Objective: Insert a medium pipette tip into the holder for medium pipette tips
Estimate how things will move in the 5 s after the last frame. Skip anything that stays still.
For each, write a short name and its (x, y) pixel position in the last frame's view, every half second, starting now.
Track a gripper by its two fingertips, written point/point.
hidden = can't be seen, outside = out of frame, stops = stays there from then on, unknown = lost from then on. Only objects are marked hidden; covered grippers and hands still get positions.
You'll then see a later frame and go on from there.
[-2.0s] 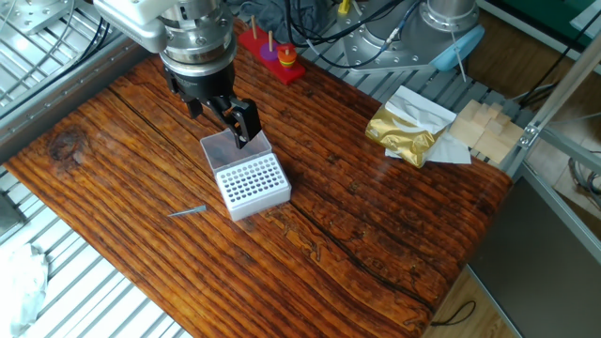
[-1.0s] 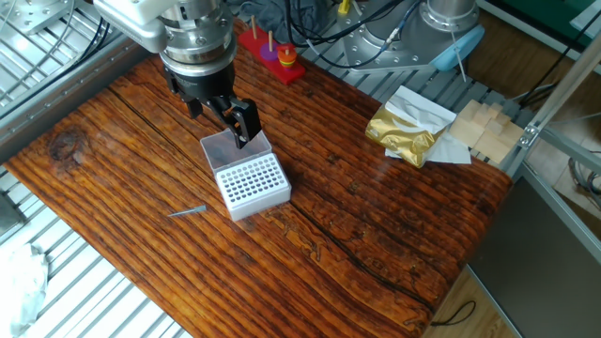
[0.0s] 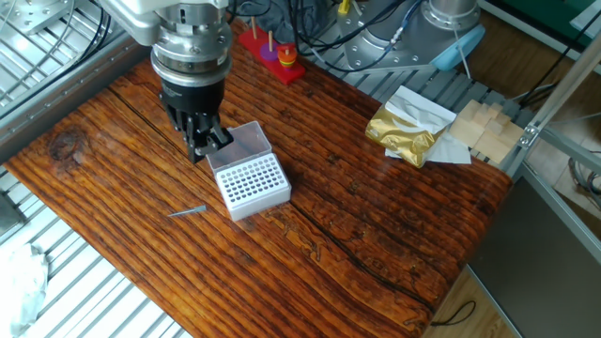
gripper: (197, 158)/(197, 157) (195, 160)/(194, 160) (188, 175)/(187, 175) (177, 189)/(177, 188) (168, 181)/(168, 181) (178, 174)/(178, 174) (182, 172)/(182, 172) (184, 169)/(184, 168) (188, 168)/(188, 168) (191, 168)/(191, 167) (193, 163)/(193, 163)

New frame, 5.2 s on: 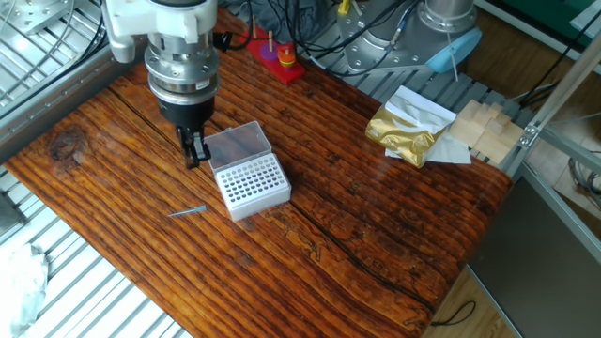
gripper: (192, 166)/(192, 165) (187, 172)/(187, 171) (183, 178)/(183, 178) (171, 202)/(171, 202) (165, 223)/(165, 223) (160, 230)/(160, 230) (150, 238)/(150, 237) (149, 228)/(149, 228) (158, 223)/(158, 222) (170, 223)/(170, 223) (177, 222)/(177, 221)

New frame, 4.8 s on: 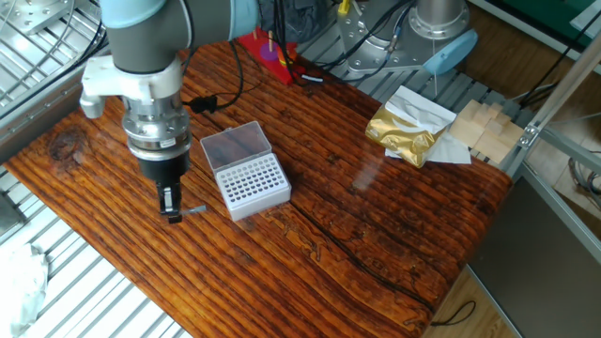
gripper: (176, 222)/(176, 221) (179, 219)/(178, 219) (182, 211)/(182, 211) (184, 207)/(184, 207) (186, 203)/(186, 202) (195, 202)/(195, 202) (199, 204)/(199, 203) (199, 199)/(199, 199) (190, 193)/(190, 192) stops

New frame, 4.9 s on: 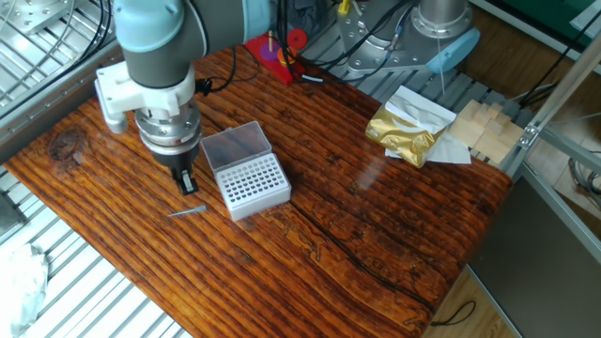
gripper: (185, 191)/(185, 190) (191, 194)/(191, 194) (194, 204)/(194, 203) (198, 205)/(198, 205) (194, 198)/(193, 194) (194, 201)/(187, 188) (196, 209)/(185, 188) (195, 213)/(180, 187) (192, 212)/(183, 194) (188, 213)/(181, 197) (187, 216)/(181, 202)

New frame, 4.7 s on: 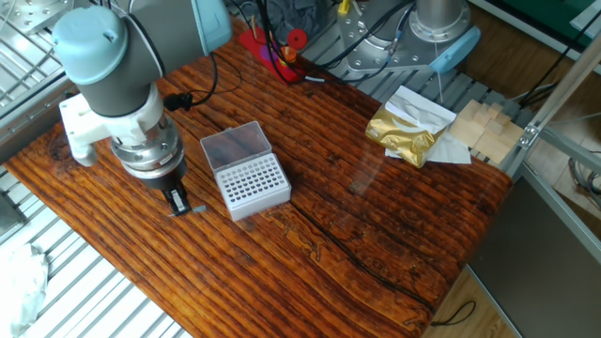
gripper: (188, 214)/(181, 198) (186, 217)/(180, 204) (168, 224)/(166, 217) (158, 229)/(157, 222) (159, 233)/(158, 227) (161, 230)/(160, 225) (170, 223)/(170, 218) (177, 220)/(177, 215) (177, 222)/(176, 217) (174, 224)/(173, 217) (180, 223)/(179, 217)

